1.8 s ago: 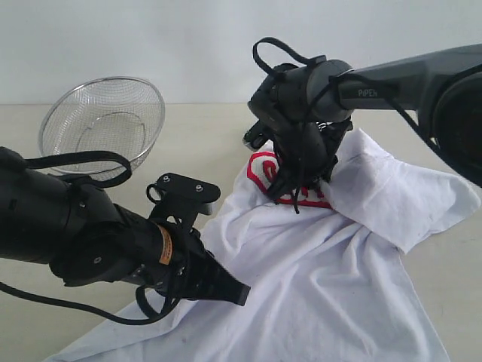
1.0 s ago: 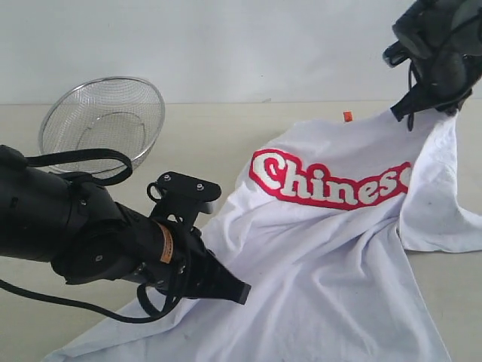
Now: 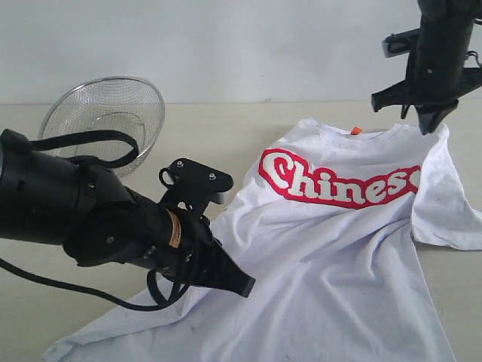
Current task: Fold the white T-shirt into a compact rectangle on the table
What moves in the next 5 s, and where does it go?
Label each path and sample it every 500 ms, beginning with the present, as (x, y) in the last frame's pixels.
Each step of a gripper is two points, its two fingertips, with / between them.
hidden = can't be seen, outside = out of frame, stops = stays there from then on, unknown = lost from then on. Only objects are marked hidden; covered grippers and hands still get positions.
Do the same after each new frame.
white T-shirt: (318, 264) (318, 264) (318, 264) (318, 264) (305, 260) (291, 255) (275, 250) stops
wire mesh basket: (102, 127) (102, 127) (102, 127) (102, 127) (102, 129) (98, 130) (81, 133) (78, 130) (78, 130) (78, 130) (62, 127)
robot's left gripper: (217, 267)/(220, 269) (218, 259)/(220, 262) (245, 144)/(247, 146) (302, 141)/(305, 142) (280, 158)/(282, 159) (232, 154)/(235, 155) (200, 147)/(202, 148) (186, 124)/(188, 125) (167, 162)/(169, 161) (183, 159)/(185, 158) (178, 165)/(180, 164)
robot's right gripper: (425, 131)/(425, 131) (368, 200)/(369, 200) (418, 336)/(418, 336) outside outside outside outside (381, 310)/(382, 310) (374, 304)/(374, 303) (372, 302)/(372, 302) (378, 309)/(379, 308)

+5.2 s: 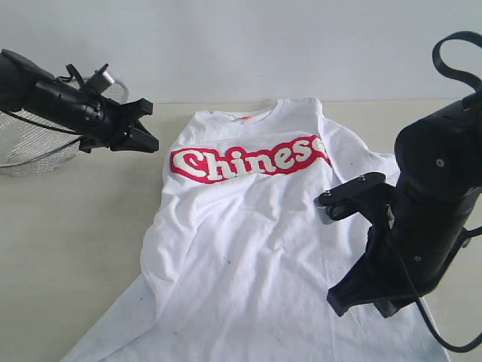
white T-shirt: (274, 250) (274, 250) (274, 250) (275, 253) (284, 269) (298, 285) (307, 290) (314, 291) (317, 290) stops
robot's left gripper: (157, 147)/(159, 146) (152, 157)/(168, 150) (171, 170)/(193, 161) (206, 152)/(208, 152) (268, 209)/(270, 211) (312, 245)/(314, 248) (345, 242)/(348, 245) (348, 274)/(351, 278) (384, 288)/(421, 328) (274, 183)/(293, 212) (214, 175)/(230, 188)
robot's right gripper: (380, 310)/(380, 310) (384, 315)/(385, 315) (387, 317)/(387, 317) (388, 319)/(389, 319) (388, 318)/(388, 318) (409, 331)/(409, 331) outside outside outside stops

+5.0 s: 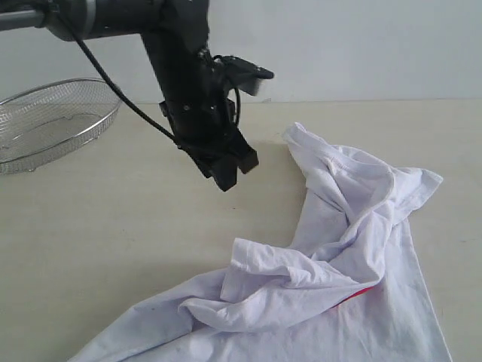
white T-shirt: (318, 288) (318, 288) (312, 282) (301, 268) (302, 272) (313, 285) stops
robot's left gripper: (214, 175)/(230, 188) (225, 232)/(248, 235) (263, 245)/(268, 245) (257, 72)/(260, 73) (265, 138)/(268, 140) (340, 317)/(342, 321) (332, 303)/(361, 346) (260, 217)/(286, 245) (283, 242)/(310, 267) (298, 239)/(311, 251) (303, 235)/(328, 258)

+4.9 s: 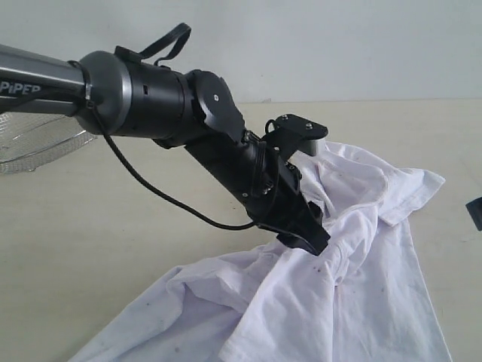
white T-shirt: (315, 287) (313, 282) (307, 275) (312, 279) (312, 280) (313, 280) (313, 279) (313, 279) (313, 280) (310, 278) (292, 266)
robot's left gripper: (300, 229)/(326, 253) (311, 195)/(313, 198) (223, 154)/(225, 156) (216, 186)/(219, 188) (232, 251)/(249, 258) (255, 248)/(272, 252) (263, 240)/(265, 240) (246, 225)/(249, 226) (247, 236)/(274, 240) (265, 262)/(277, 265) (262, 228)/(263, 229)

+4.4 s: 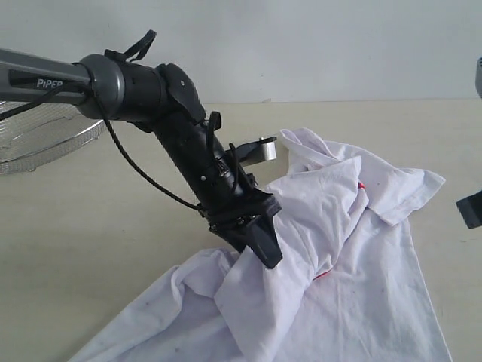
white T-shirt: (313, 280) (295, 268) (277, 256) (263, 249) (262, 257) stops
robot's left gripper: (262, 262)/(280, 266) (265, 234)/(267, 235) (200, 160)/(201, 161) (155, 113)/(157, 114) (142, 91)/(168, 100) (153, 100)/(155, 100) (140, 278)/(142, 279) outside outside outside (149, 209)/(152, 210)
robot's right gripper: outside outside outside (478, 211)/(479, 210) (452, 202)/(453, 202) (378, 252)/(378, 252) (368, 283)/(368, 283) (373, 324)/(374, 324) outside outside outside

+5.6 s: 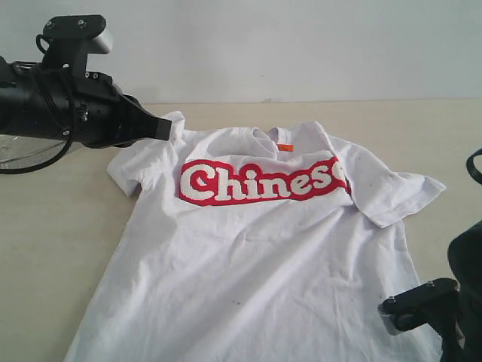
white T-shirt: (264, 260) (264, 260) (264, 260) (268, 260) (270, 259) (270, 259) (269, 258) (268, 252) stops
robot's left gripper: (155, 126)/(158, 127) (156, 128)/(159, 128) (157, 129)/(160, 129) (174, 143)/(177, 144) (182, 96)/(184, 96) (199, 130)/(201, 131) (183, 146)/(185, 146) (164, 140)/(166, 140) (162, 129)/(165, 130) (184, 133)/(186, 134) (201, 206)/(203, 207)
robot's right gripper: outside (397, 351)/(397, 351) (383, 352)/(383, 351) (368, 238)/(368, 238) (331, 118)/(331, 118) (292, 136)/(293, 136) (317, 155)/(317, 155) (333, 143)/(333, 143) (337, 114)/(337, 114) (370, 95)/(370, 95) (413, 169)/(413, 169)

